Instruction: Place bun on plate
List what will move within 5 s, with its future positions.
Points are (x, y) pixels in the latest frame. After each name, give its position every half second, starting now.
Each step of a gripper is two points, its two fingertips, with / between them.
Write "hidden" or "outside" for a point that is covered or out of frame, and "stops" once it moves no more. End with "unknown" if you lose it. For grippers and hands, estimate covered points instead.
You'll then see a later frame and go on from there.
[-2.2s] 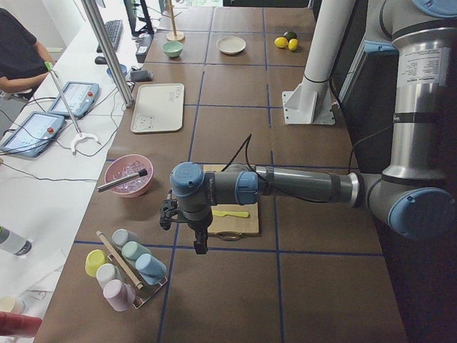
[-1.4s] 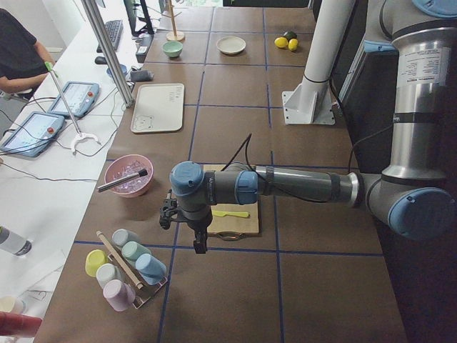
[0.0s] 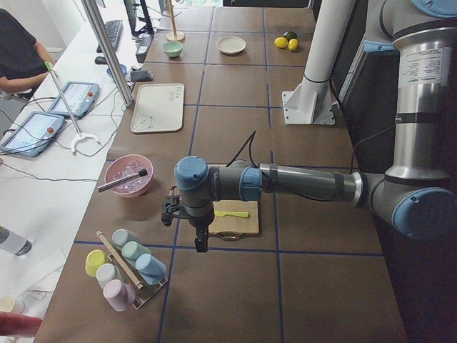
cream round plate: (231, 45) (231, 45) (231, 45) (231, 45) (231, 45) (231, 45) (231, 45) (226, 47) (222, 62) (218, 79) (214, 96)
left gripper: (201, 252)/(202, 245) (203, 251)/(203, 244) (202, 250)/(203, 244) (201, 249)/(201, 243) (200, 249)/(201, 243) (200, 249)/(201, 242) (200, 246)/(201, 240) (199, 244)/(200, 238) stops
right gripper: outside (231, 14)/(231, 12) (230, 21)/(230, 19) (229, 29)/(229, 27) (230, 35)/(230, 33) (231, 41)/(231, 38) (232, 40)/(232, 38) (227, 39)/(227, 37) (224, 54)/(224, 51) (222, 71)/(222, 68) (220, 88)/(220, 85)

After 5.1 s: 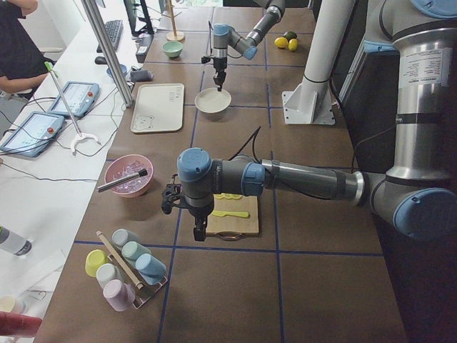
cream round plate: (213, 100) (218, 101) (223, 101) (225, 102) stops
left gripper: (199, 241)/(200, 234) (199, 241)/(200, 234) (200, 240)/(201, 234) (199, 238)/(200, 232) (198, 234)/(200, 228) (202, 221)/(204, 216) (209, 203)/(212, 197) (217, 186)/(219, 180) (223, 184)/(227, 177) (227, 182)/(231, 176) (228, 181)/(231, 176)
right gripper: (219, 91)/(220, 89) (224, 92)/(225, 89) (228, 92)/(229, 89) (229, 90)/(231, 87) (226, 85)/(231, 82) (224, 71)/(229, 68) (222, 50)/(227, 47) (221, 31)/(225, 28) stops

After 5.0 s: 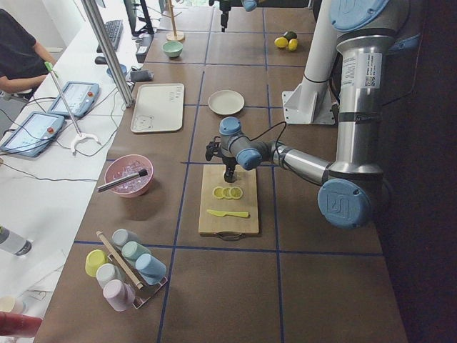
small white bun: (230, 176) (230, 173) (224, 149) (226, 124) (229, 108) (229, 102) stops
left gripper: (228, 182)/(231, 176) (228, 178)/(231, 172) (224, 155)/(226, 149) (227, 129)/(229, 124) (230, 111)/(232, 107) (230, 106)/(232, 102) (230, 104)/(233, 100) (230, 105)/(234, 101) (230, 106)/(234, 101) (229, 105)/(233, 101) (223, 118)/(227, 114)

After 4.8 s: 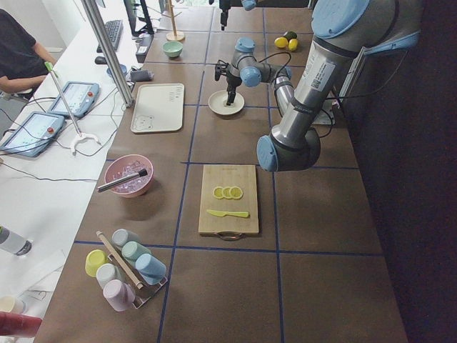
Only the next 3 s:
left gripper: (228, 105)/(232, 101) (212, 141)/(216, 139) (195, 178)/(200, 176) (183, 207)/(188, 207) (185, 216)/(190, 216) (187, 225)/(193, 225) (189, 232)/(194, 232)

